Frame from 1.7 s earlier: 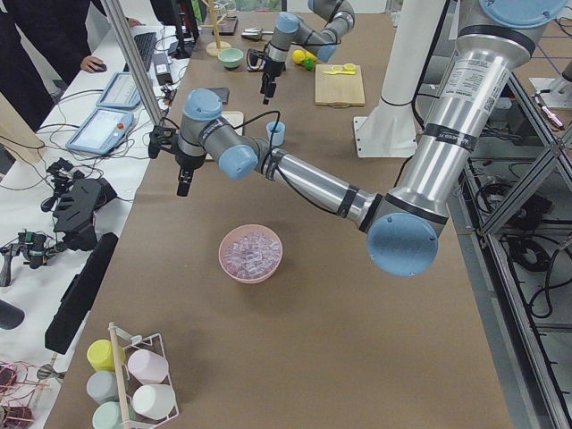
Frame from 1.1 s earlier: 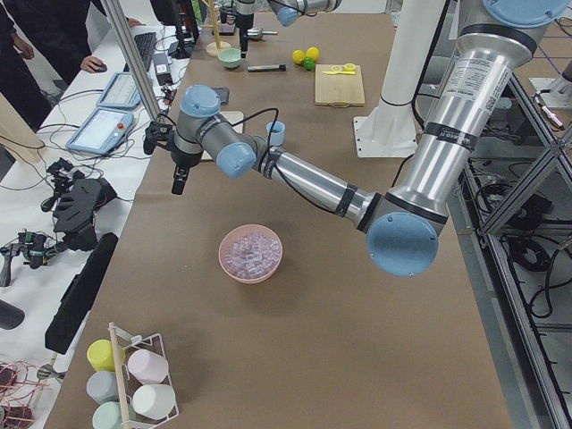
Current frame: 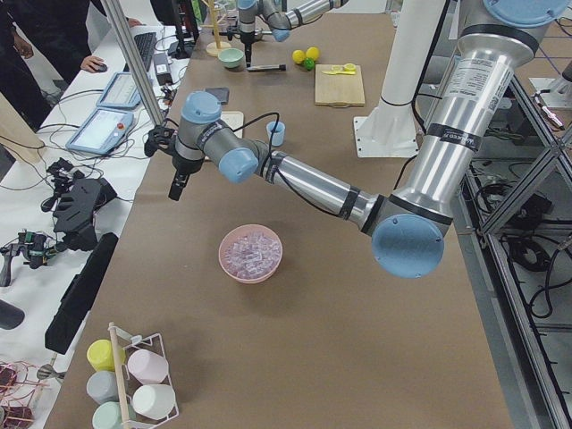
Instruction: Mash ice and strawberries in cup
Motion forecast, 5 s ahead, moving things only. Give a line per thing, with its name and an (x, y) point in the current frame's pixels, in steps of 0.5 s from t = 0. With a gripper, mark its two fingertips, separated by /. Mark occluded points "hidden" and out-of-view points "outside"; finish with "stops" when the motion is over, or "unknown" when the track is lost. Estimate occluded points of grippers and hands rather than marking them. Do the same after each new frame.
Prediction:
metal muddler with black tip: (266, 68) (266, 68) (266, 68) (266, 68) (266, 68) (262, 66) (253, 61) (245, 57) (253, 68) (261, 79) (269, 90)
robot's left gripper: (175, 199)/(186, 176) (174, 197)/(185, 174) (174, 197)/(185, 174) (173, 195)/(185, 172) (172, 194)/(184, 171) (172, 194)/(184, 171) (172, 195)/(184, 172) (168, 223)/(177, 196) (183, 270)/(186, 238) (215, 312)/(211, 277) (239, 340)/(228, 303)
robot's right gripper: (249, 69)/(249, 60) (250, 73)/(250, 63) (252, 74)/(252, 65) (254, 75)/(253, 65) (254, 75)/(254, 66) (253, 72)/(253, 70) (240, 63)/(241, 60) (230, 60)/(229, 58) (239, 66)/(237, 64) (249, 74)/(246, 72) (258, 82)/(255, 80)

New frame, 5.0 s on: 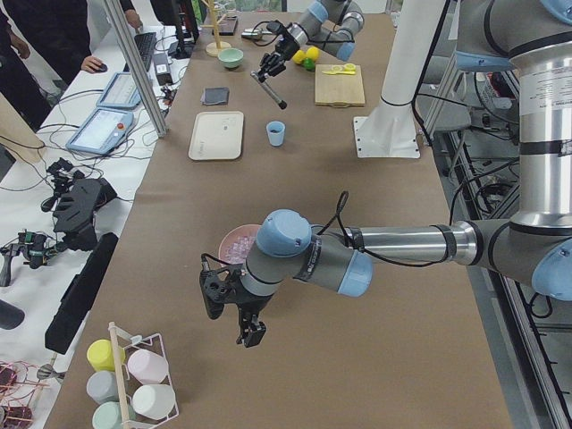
metal muddler with black tip: (269, 90) (266, 88) (263, 85) (262, 88) (265, 96) (268, 103) (270, 108) (272, 113) (271, 108) (269, 101) (271, 108)
robot's left gripper: (240, 341)/(229, 304) (251, 351)/(238, 314) (254, 355)/(241, 318) (255, 356)/(241, 319) (255, 358)/(241, 321) stops
robot's right gripper: (259, 82)/(256, 80) (265, 85)/(262, 82) (256, 72)/(253, 69) (254, 77)/(252, 75) (256, 86)/(254, 83) (261, 93)/(258, 90) (263, 97)/(260, 94) (266, 103)/(263, 100) (266, 101)/(263, 98) (263, 89)/(260, 86) (263, 94)/(261, 91)

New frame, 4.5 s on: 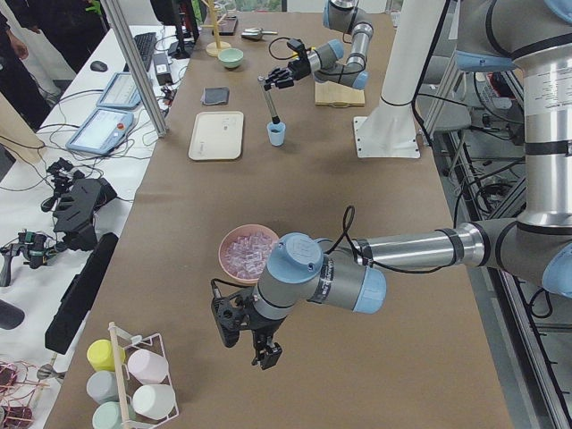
metal muddler with black tip: (269, 101) (271, 107) (272, 112) (273, 111) (267, 103) (257, 90) (250, 77) (251, 65) (259, 58) (266, 52) (266, 53)
robot's left gripper: (255, 362)/(241, 324) (257, 362)/(242, 325) (258, 363)/(243, 326) (258, 363)/(243, 326) (257, 362)/(243, 325) (248, 354)/(235, 316) (237, 327)/(234, 288) (249, 317)/(253, 280) (254, 315)/(261, 278) (255, 315)/(262, 278) (251, 311)/(260, 275)
robot's right gripper: (263, 89)/(260, 86) (263, 94)/(261, 91) (267, 104)/(265, 101) (268, 103)/(265, 100) (262, 79)/(260, 76) (251, 72)/(249, 69) (237, 69)/(236, 66) (239, 61)/(239, 59) (247, 56)/(247, 54) (251, 54)/(252, 51) (255, 60)/(255, 57)

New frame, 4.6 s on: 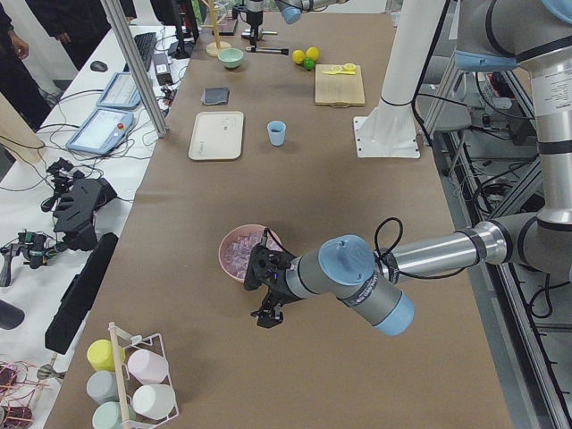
metal muddler with black tip: (267, 50) (266, 54) (264, 58) (264, 61) (266, 64) (268, 68) stops
robot's left gripper: (254, 314)/(262, 278) (251, 311)/(260, 275) (247, 308)/(257, 272) (242, 305)/(251, 269) (240, 305)/(250, 269) stops
robot's right gripper: (253, 54)/(254, 52) (254, 61)/(254, 58) (251, 62)/(251, 59) (252, 67)/(252, 63) (254, 73)/(254, 69) (256, 74)/(256, 71) (258, 76)/(258, 72) (257, 76)/(257, 70) (253, 75)/(253, 63) (245, 51)/(246, 41) (265, 21)/(265, 12)

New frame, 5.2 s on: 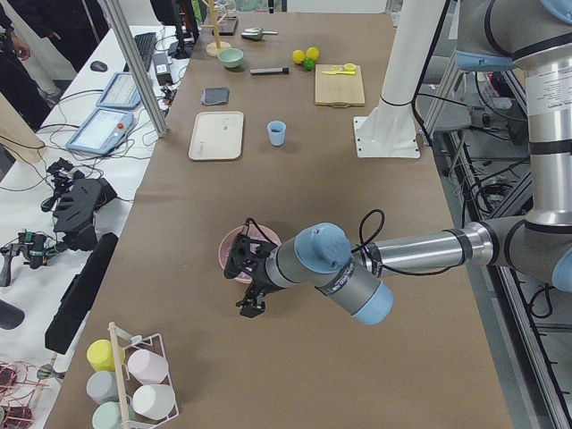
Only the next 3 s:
robot's left gripper: (239, 304)/(249, 269) (242, 309)/(251, 273) (238, 316)/(246, 279) (224, 314)/(233, 278) (214, 306)/(225, 271) (216, 285)/(228, 255) (225, 288)/(236, 258)

